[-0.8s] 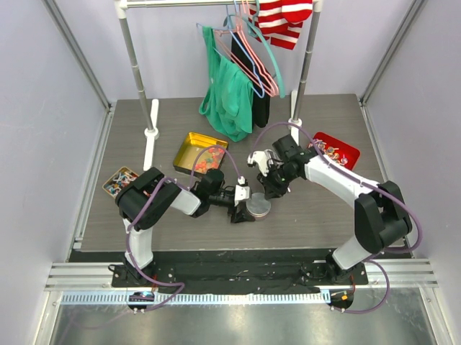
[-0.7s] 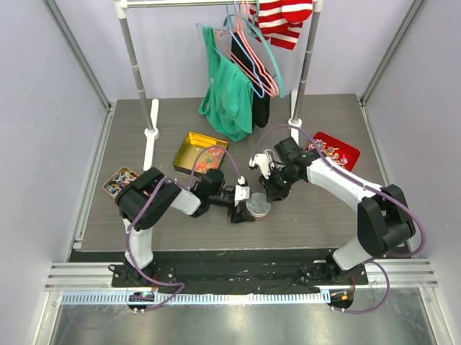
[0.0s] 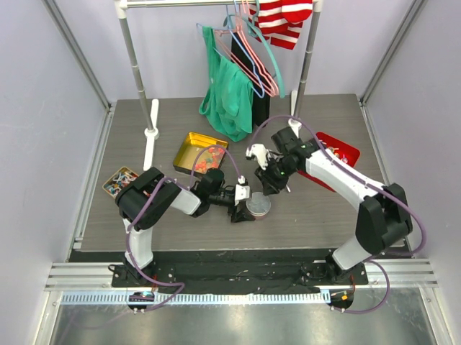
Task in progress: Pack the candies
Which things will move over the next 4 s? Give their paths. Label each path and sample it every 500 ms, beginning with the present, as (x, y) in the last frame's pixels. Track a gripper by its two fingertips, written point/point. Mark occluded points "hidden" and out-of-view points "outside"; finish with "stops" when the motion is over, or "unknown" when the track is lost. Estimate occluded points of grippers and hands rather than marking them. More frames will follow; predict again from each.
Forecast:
round jar with silver lid: (258, 207) (258, 207) (258, 207) (259, 207) (258, 206) (257, 201) (254, 195) stops
robot's left gripper: (255, 198)/(254, 218) (255, 198)/(254, 218) (255, 198)/(255, 217) (255, 198)/(255, 218) (255, 198)/(255, 218) (253, 195)/(254, 215) (247, 189)/(251, 207) (238, 191)/(242, 213) (226, 180)/(229, 205)
robot's right gripper: (265, 195)/(267, 190) (253, 192)/(255, 186) (251, 193)/(253, 190) (261, 195)/(262, 193) (270, 204)/(271, 203) (276, 202)/(280, 196) (273, 192)/(281, 180) (273, 193)/(282, 178) (275, 188)/(288, 170)

